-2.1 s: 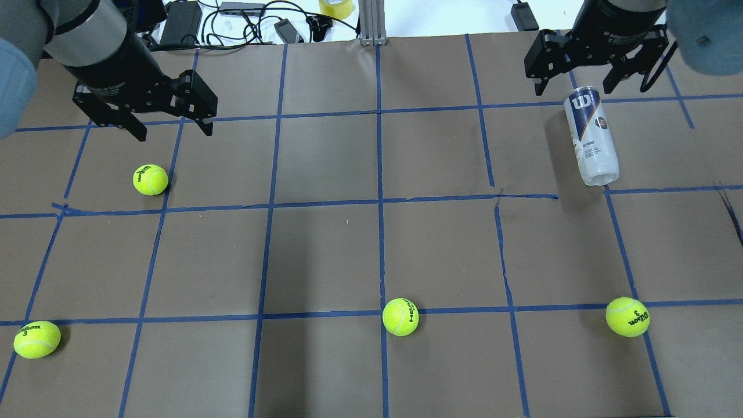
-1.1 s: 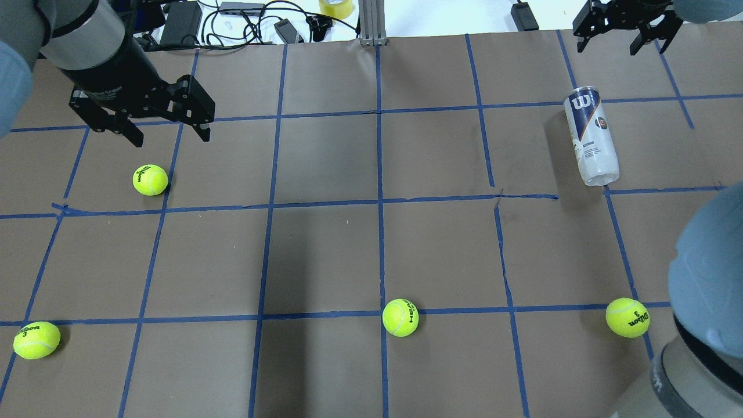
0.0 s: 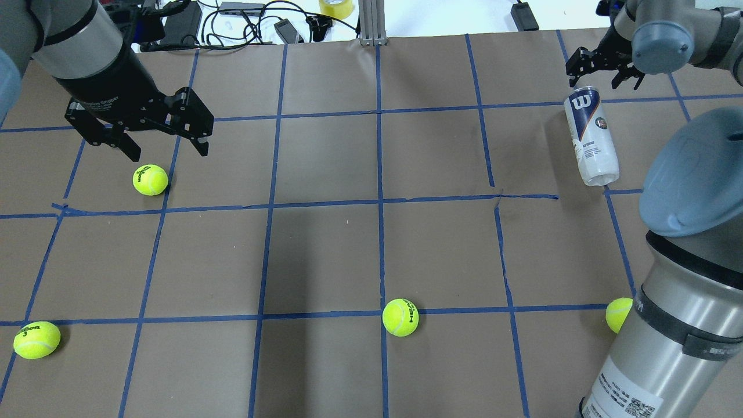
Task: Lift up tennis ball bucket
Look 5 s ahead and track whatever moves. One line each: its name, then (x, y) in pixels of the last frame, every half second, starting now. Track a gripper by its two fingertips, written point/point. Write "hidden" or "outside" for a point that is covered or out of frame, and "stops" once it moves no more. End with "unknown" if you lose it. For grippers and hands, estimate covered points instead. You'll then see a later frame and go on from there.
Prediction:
white and navy tennis ball can: (591, 136) (591, 136) (590, 135) (581, 125) (559, 117) (468, 116) (397, 132) hidden hidden (351, 178) (351, 178)
robot's left gripper: (141, 156)/(204, 151) (141, 158)/(203, 152) (141, 161)/(203, 155) (139, 164)/(202, 158) (133, 163)/(196, 158) (113, 156)/(177, 149) (83, 148)/(147, 137) (79, 150)/(143, 138) (79, 151)/(143, 138) (83, 150)/(146, 138) (142, 140)/(192, 125)
robot's right gripper: (574, 83)/(613, 84) (566, 91)/(603, 91) (562, 103)/(598, 103) (565, 97)/(595, 96) (523, 78)/(554, 71) (413, 99)/(434, 74) (320, 151)/(324, 117) (300, 183)/(300, 149) (302, 184)/(308, 146) (357, 127)/(372, 86) (456, 84)/(486, 48)

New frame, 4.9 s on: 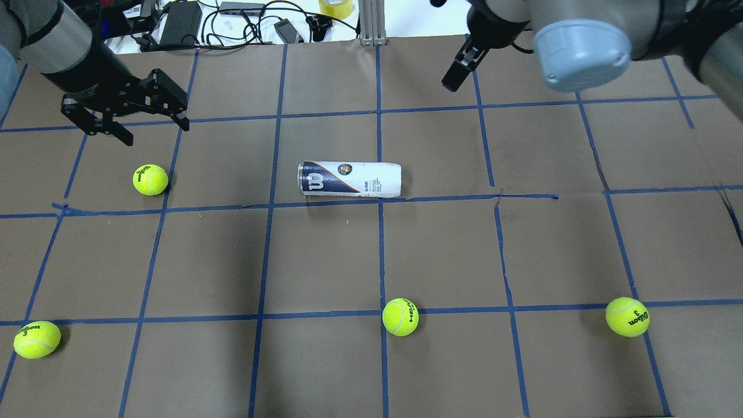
white and navy tennis ball can: (351, 178) (351, 178) (351, 178) (351, 178) (351, 178) (350, 177) (346, 166) (341, 155) (321, 116) (297, 106) (294, 117)
robot's left gripper: (134, 141)/(186, 127) (212, 136)/(247, 119) (253, 143)/(281, 125) (280, 154)/(306, 134) (301, 157)/(327, 136) (304, 166)/(329, 145) (316, 177)/(334, 161) (329, 150)/(332, 147) (311, 88)/(312, 87) (291, 78)/(292, 77) (307, 102)/(309, 102)
robot's right gripper: (448, 87)/(476, 51) (488, 75)/(530, 47) (517, 86)/(576, 71) (528, 94)/(594, 88) (528, 95)/(594, 91) (527, 95)/(594, 94) stops

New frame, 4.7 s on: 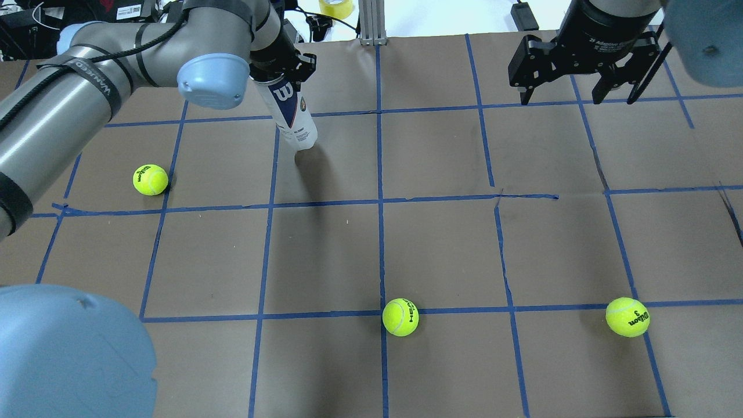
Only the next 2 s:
white and navy tennis ball can: (289, 108) (296, 121) (300, 130) stops
robot's left gripper: (294, 86)/(296, 86) (309, 106)/(311, 106) (303, 105)/(323, 108) (277, 89)/(324, 96) (180, 75)/(236, 75)

